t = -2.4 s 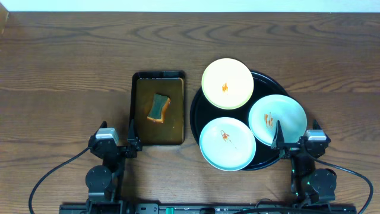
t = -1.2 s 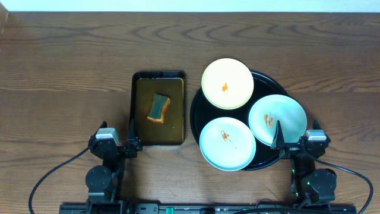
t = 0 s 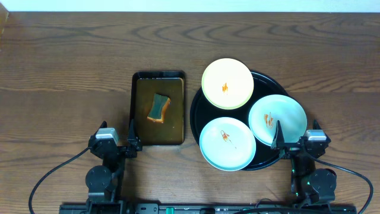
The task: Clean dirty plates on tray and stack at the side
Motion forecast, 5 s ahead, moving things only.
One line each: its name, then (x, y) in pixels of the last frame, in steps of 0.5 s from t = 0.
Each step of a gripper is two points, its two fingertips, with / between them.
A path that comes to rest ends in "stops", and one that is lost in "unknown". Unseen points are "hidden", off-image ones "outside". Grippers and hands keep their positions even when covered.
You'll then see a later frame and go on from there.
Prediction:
robot's left gripper: (109, 117)/(137, 118) (109, 117)/(137, 118) (109, 117)/(137, 118) (109, 117)/(137, 118) (109, 117)/(137, 118) (111, 119)/(137, 119) (109, 114)/(136, 112) (120, 112)/(146, 109) (125, 100)/(150, 98) (148, 85)/(169, 90) (158, 98)/(172, 102)
robot's right gripper: (279, 122)/(312, 121) (279, 122)/(312, 121) (279, 122)/(312, 121) (279, 122)/(312, 121) (279, 122)/(312, 121) (279, 122)/(312, 121) (279, 128)/(311, 128) (273, 128)/(304, 128) (265, 126)/(294, 125) (263, 128)/(291, 127) (263, 128)/(290, 128)

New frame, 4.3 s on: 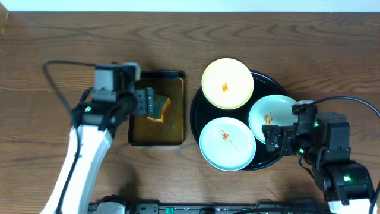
green and orange sponge: (159, 108) (159, 108) (159, 108) (158, 110) (158, 108) (158, 98) (158, 87) (157, 85) (156, 84) (156, 86) (156, 89)
robot's left gripper: (136, 85)/(160, 88) (156, 94)/(172, 98) (159, 97)/(172, 101) (165, 100)/(166, 100) (163, 96)/(164, 97) (164, 90)/(165, 90) (159, 76)/(160, 76) stops
robot's right gripper: (264, 127)/(292, 126) (263, 128)/(290, 128) (263, 128)/(290, 128) (263, 129)/(289, 129) (260, 135)/(284, 135) (257, 140)/(273, 142) (256, 147)/(265, 149) (249, 143)/(257, 145) (250, 149)/(251, 150) (249, 147)/(249, 147) (249, 147)/(249, 147)

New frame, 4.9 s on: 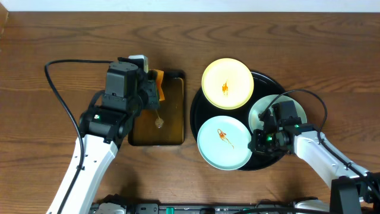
green and orange sponge: (156, 86) (160, 100) (169, 113) (196, 117) (221, 125) (233, 142) (225, 136) (205, 126) (185, 115) (175, 109) (175, 109)
light blue plate: (225, 143) (225, 143) (225, 143) (225, 143) (225, 143) (225, 143) (224, 143) (224, 143) (222, 145) (224, 142) (235, 134)
robot's left gripper: (158, 77)/(160, 77) (163, 93)/(164, 93) (169, 103)/(170, 103) (177, 103)/(178, 103) (232, 120)/(233, 120) (244, 139)/(245, 139) (231, 128)/(232, 128) (217, 118)/(218, 118) (185, 101)/(186, 101) (179, 99)/(180, 99) (179, 100)/(180, 100)
robot's right gripper: (249, 147)/(249, 147) (249, 147)/(249, 147) (249, 147)/(249, 147) (249, 147)/(249, 147) (249, 147)/(249, 147) (249, 147)/(249, 147) (249, 147)/(249, 147) (249, 147)/(249, 147) (248, 147)/(249, 147) (243, 145)/(243, 145) (263, 130)/(263, 130)

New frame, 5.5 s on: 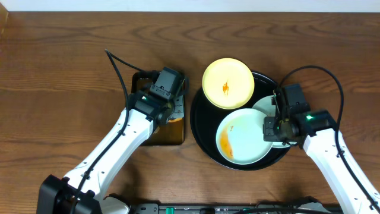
light blue plate: (245, 136) (232, 131) (227, 130) (227, 124) (234, 134) (247, 122) (250, 120) (244, 108) (248, 104) (277, 97) (326, 100)
robot's right gripper: (272, 131)/(272, 131) (256, 128)/(256, 128) (254, 122)/(254, 122) (256, 120)/(256, 120) (263, 131)/(263, 131) (275, 116)/(275, 116) (269, 110)/(269, 110) (264, 100)/(264, 100) (265, 99)/(265, 99) (299, 94)/(299, 94) (368, 115)/(368, 115)

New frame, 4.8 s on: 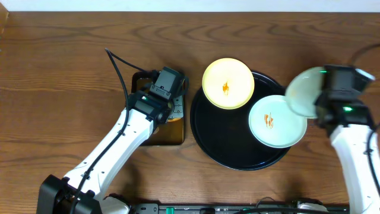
green and orange sponge: (175, 109) (175, 109) (175, 109) (175, 109) (175, 109) (179, 110) (184, 110) (198, 118) (218, 132) (231, 140) (214, 128)
light blue plate: (311, 93) (348, 111) (328, 107) (323, 106) stops
light blue plate: (277, 121) (277, 121) (275, 121) (275, 121) (273, 121) (261, 128) (247, 137) (240, 140) (238, 140) stops
robot's left gripper: (178, 99)/(179, 99) (178, 99)/(179, 99) (178, 99)/(179, 99) (178, 99)/(179, 99) (178, 99)/(179, 99) (178, 99)/(179, 99) (183, 100)/(184, 100) (223, 114)/(224, 114) (250, 141)/(251, 142) (236, 132)/(237, 132) (222, 115)/(223, 115)
robot's right gripper: (346, 101)/(346, 101) (374, 126)/(374, 126) (346, 121)/(348, 124) (305, 121)/(315, 128) (294, 135)/(297, 137) (296, 132)/(296, 132) (274, 140)/(274, 140) (260, 149)/(260, 149) stops

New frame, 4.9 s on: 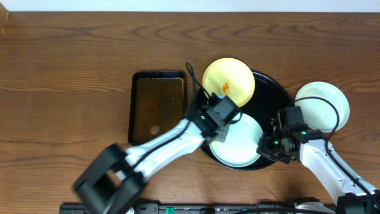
green and orange sponge: (219, 131) (195, 117) (179, 111) (173, 109) (167, 106) (163, 105) stops
light blue plate: (236, 140) (236, 139) (244, 130) (255, 118) (266, 105) (281, 97) (302, 97) (322, 96) (322, 104) stops
robot's left gripper: (224, 123)/(225, 123) (199, 106)/(200, 106) (182, 101)/(183, 101) (170, 95)/(171, 95) (166, 94)/(167, 94) stops
robot's right gripper: (260, 151)/(260, 151) (260, 151)/(260, 151) (272, 135)/(272, 135) (305, 113)/(305, 113) (300, 100)/(300, 100) (299, 95)/(299, 95) (313, 97)/(313, 97) (352, 104)/(352, 104) (354, 112)/(357, 115) (295, 88)/(309, 95) (261, 72)/(277, 73)

